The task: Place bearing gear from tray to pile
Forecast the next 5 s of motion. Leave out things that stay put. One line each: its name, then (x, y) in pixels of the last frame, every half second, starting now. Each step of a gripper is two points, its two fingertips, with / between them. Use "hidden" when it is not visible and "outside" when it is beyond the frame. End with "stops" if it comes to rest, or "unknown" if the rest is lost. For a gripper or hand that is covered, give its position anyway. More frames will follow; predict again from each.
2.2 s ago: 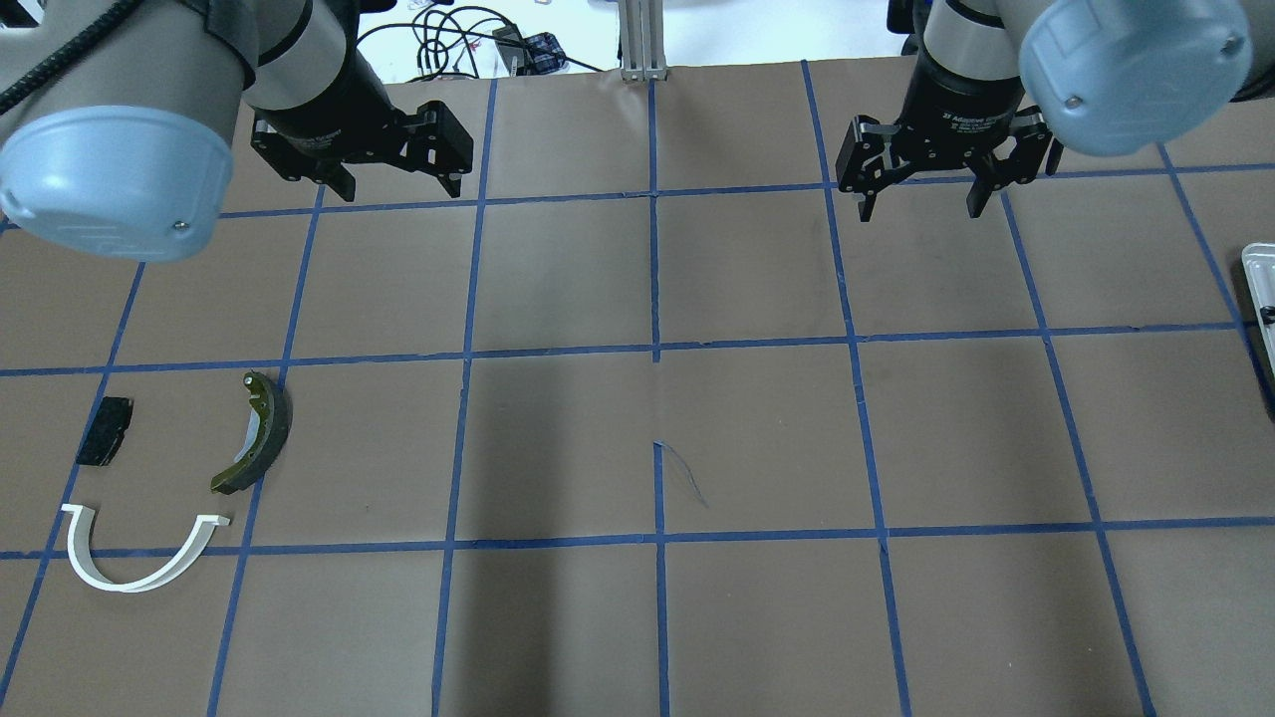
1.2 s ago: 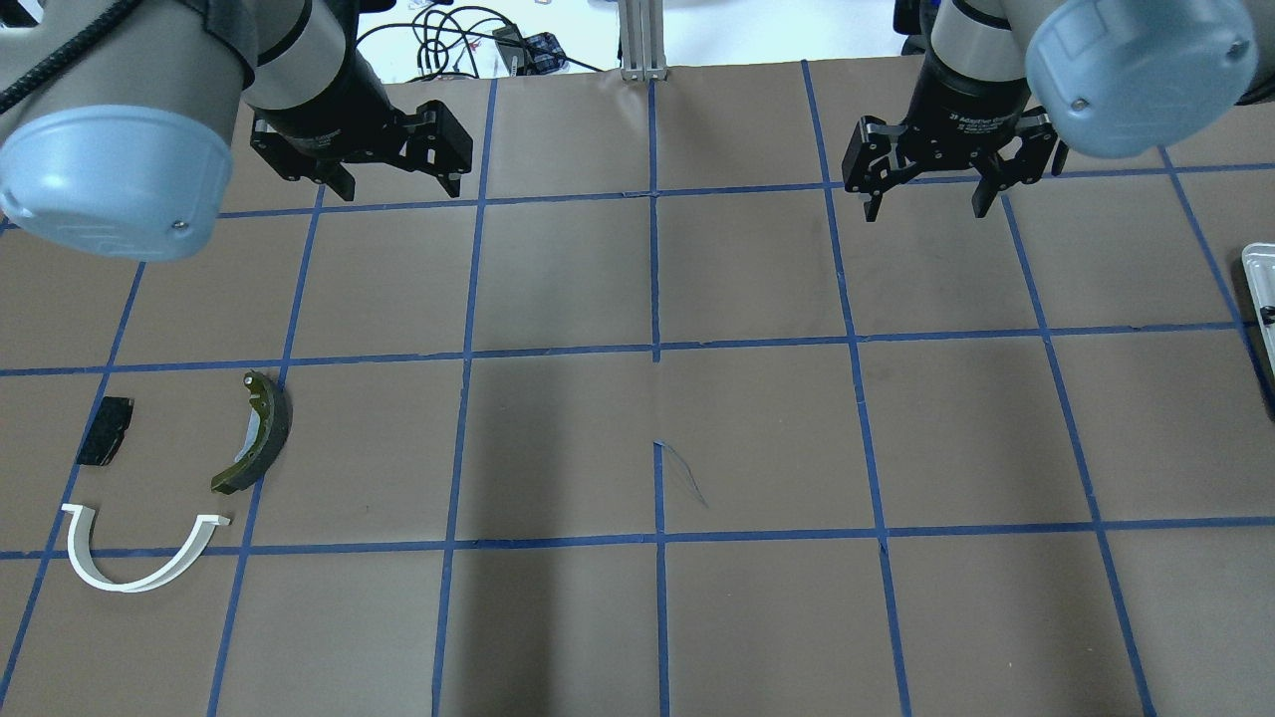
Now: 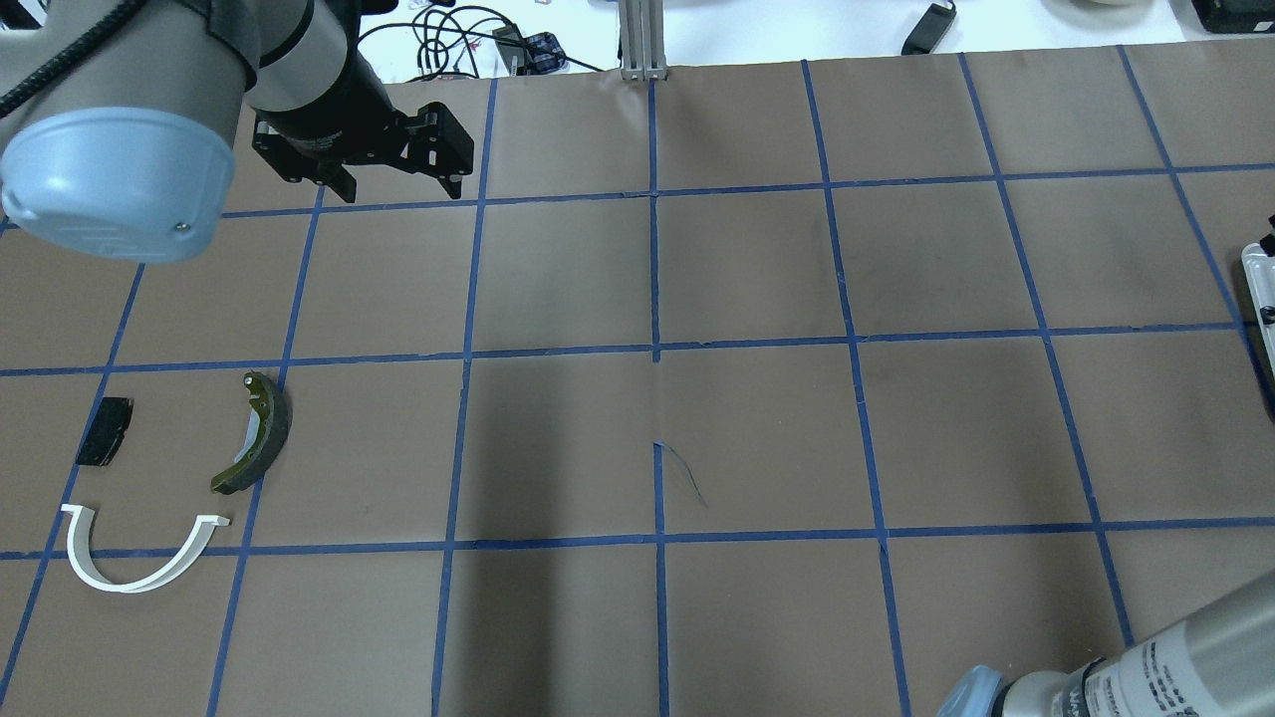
small black bearing gear: hidden hidden hidden hidden hidden hidden hidden (986, 229) (817, 273) (637, 341) (603, 380)
robot's right gripper: outside outside outside outside outside outside outside (1029, 224)/(1047, 221) (795, 254)/(813, 256) (627, 334)/(645, 339) (600, 353)/(642, 366)

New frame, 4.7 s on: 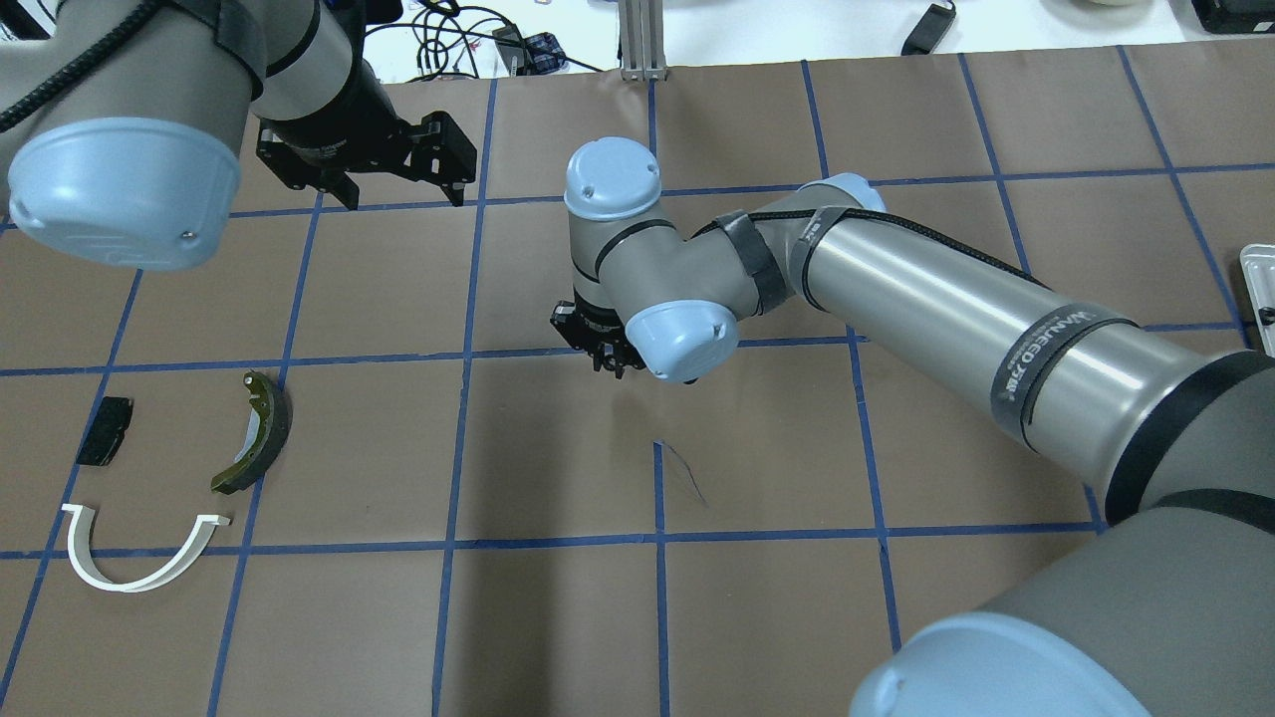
robot's right gripper: (606, 364)/(623, 369) (638, 312)/(696, 326) (907, 218)/(986, 213) (1162, 251)/(1232, 225) outside outside outside outside outside outside outside

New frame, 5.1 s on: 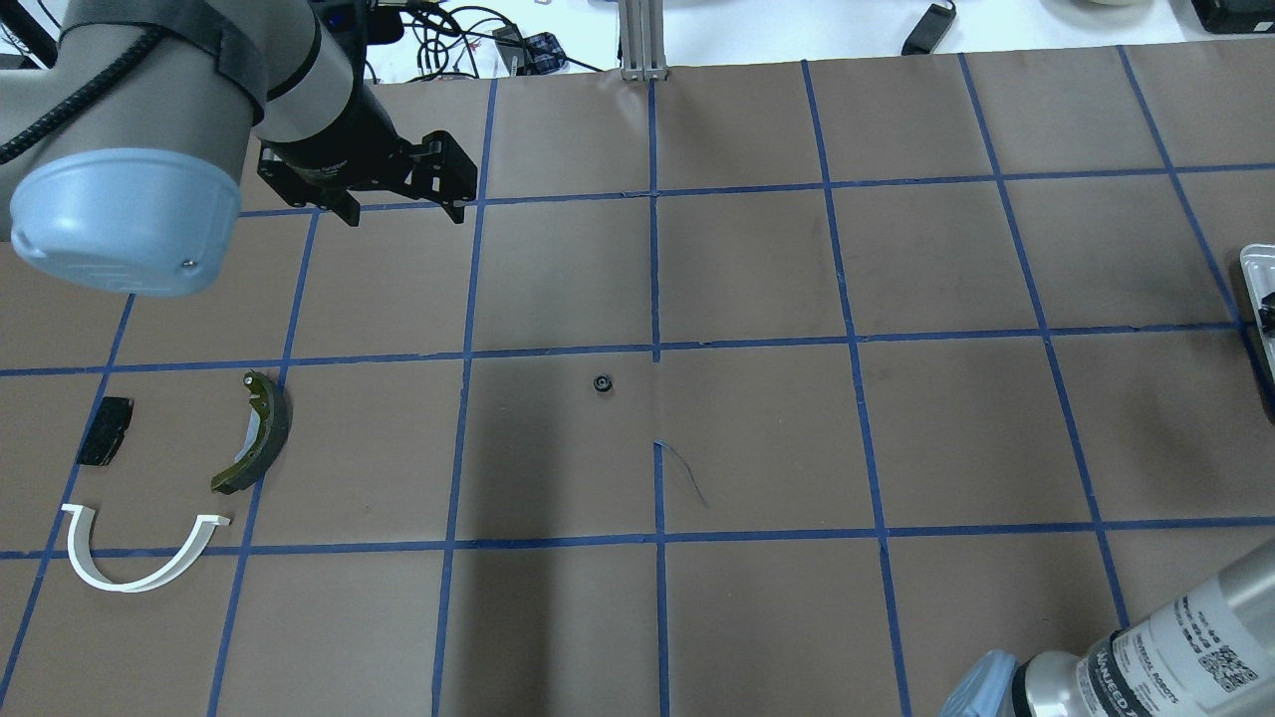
small black bearing gear: (1269, 315) (1273, 317) hidden (1151, 271) (992, 265) (805, 314) (681, 388) (644, 422) (637, 430) stops
robot's right gripper: outside outside outside (1220, 276)/(1228, 262) (998, 263)/(1013, 253) (789, 310)/(808, 307) (669, 389)/(688, 391) (639, 419)/(659, 422) (663, 344)/(729, 348) (822, 246)/(908, 238) (896, 214)/(1002, 201)

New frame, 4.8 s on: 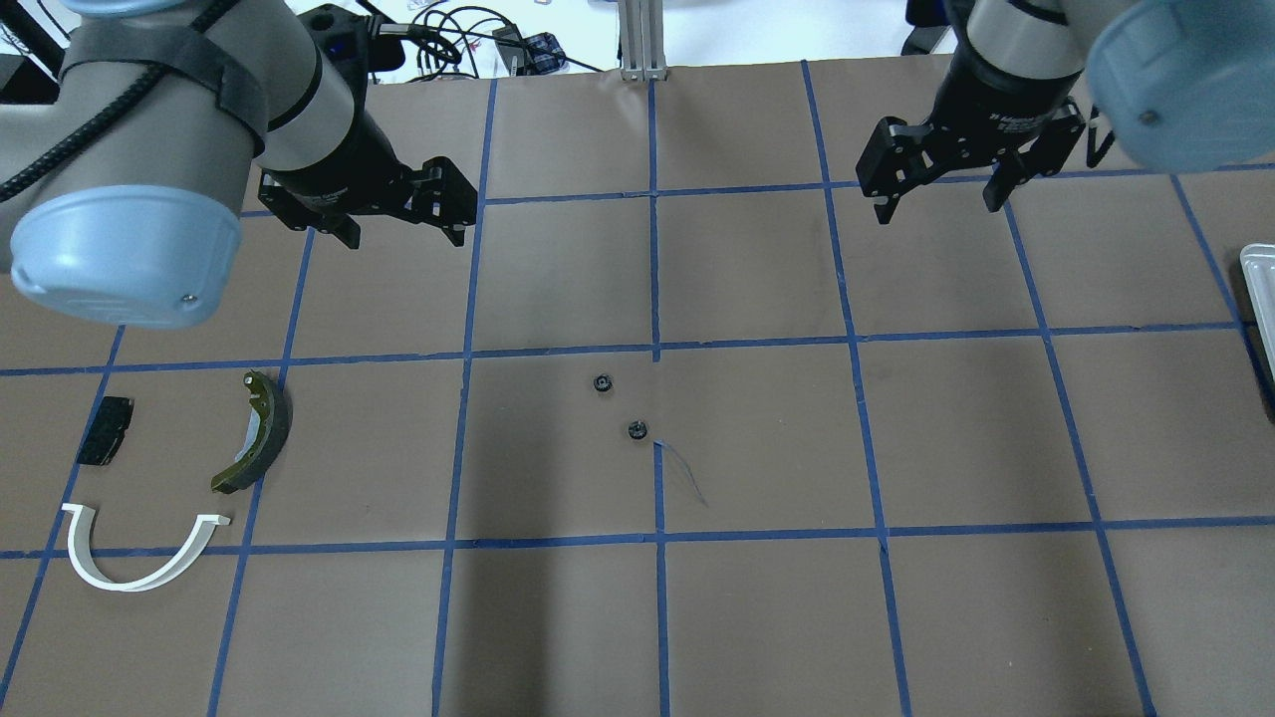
robot's left gripper: (361, 239)/(456, 236) (361, 238)/(456, 236) (382, 248)/(476, 244) (486, 289)/(572, 277) (539, 341)/(616, 320) (559, 350)/(630, 329) (573, 369)/(642, 352) (579, 376)/(648, 362) (577, 381)/(645, 371) (586, 381)/(637, 373) (591, 381)/(631, 375)
robot's right gripper: (884, 216)/(985, 205) (902, 219)/(1008, 207) (910, 209)/(1019, 200) (902, 204)/(1011, 202) (900, 205)/(1008, 204) (898, 208)/(1006, 207) stops

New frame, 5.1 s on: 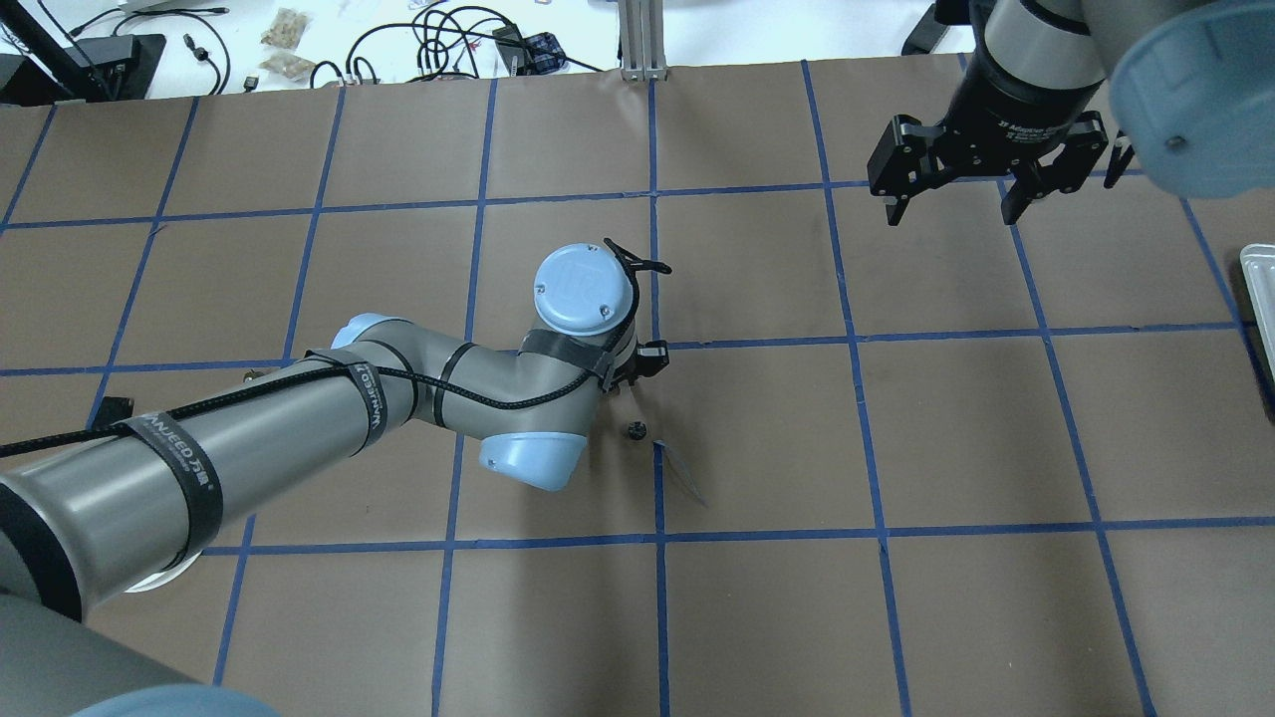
small black bearing gear: hidden hidden (514, 307) (425, 308) (266, 326) (144, 369) (151, 414) (176, 447) (195, 470) stops
robot's left gripper: (594, 380)/(628, 376) (600, 369)/(618, 367) (557, 320)/(576, 319) (428, 298)/(450, 299) (257, 322)/(278, 326) (129, 365)/(146, 369) (136, 405)/(151, 411) (133, 429)/(151, 434) (99, 412)/(158, 431) (142, 413)/(211, 422) (312, 410)/(395, 401)

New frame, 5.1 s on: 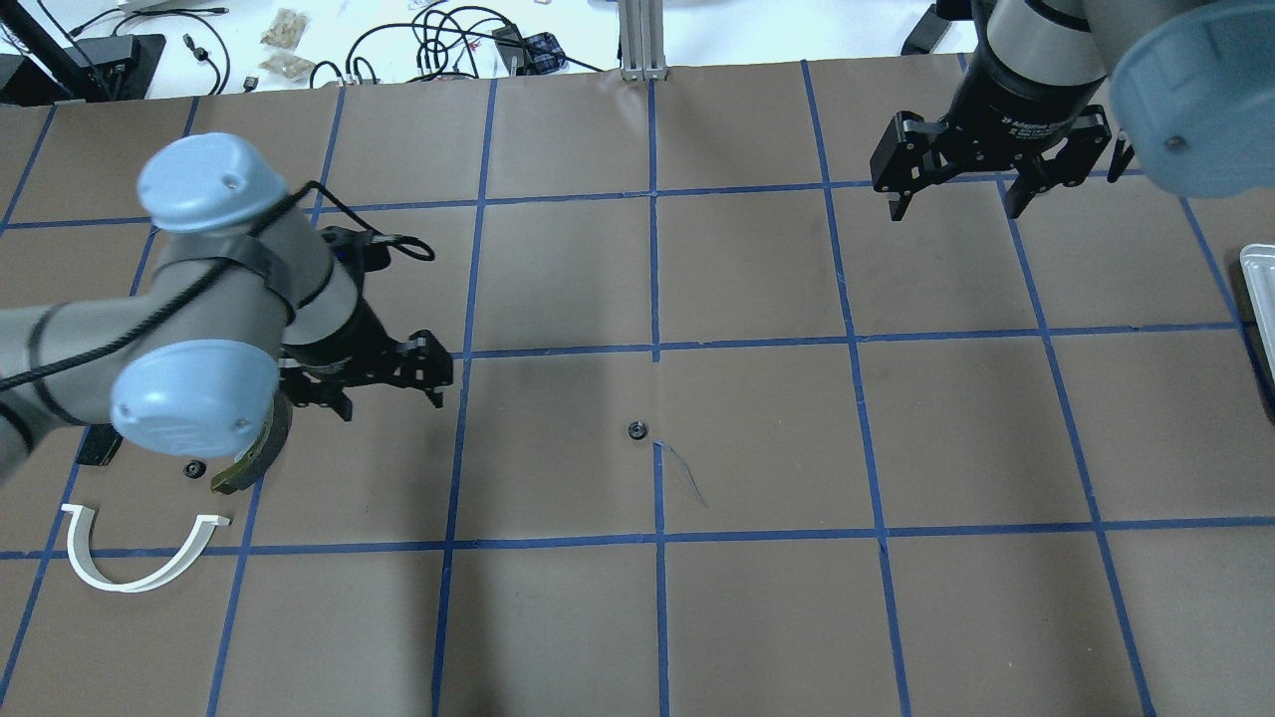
small black bearing gear: (637, 430) (637, 430) (635, 431) (633, 432) (624, 424) (576, 385) (407, 357) (266, 390) (165, 446) stops
robot's left gripper: (351, 412)/(434, 400) (510, 424)/(582, 399) (573, 440)/(640, 414) (590, 440)/(650, 419) (610, 431)/(631, 423) (578, 382)/(598, 377) (398, 351)/(422, 354) (194, 378)/(215, 384) (153, 439)/(171, 445) (181, 439)/(198, 444) (152, 423)/(169, 428)

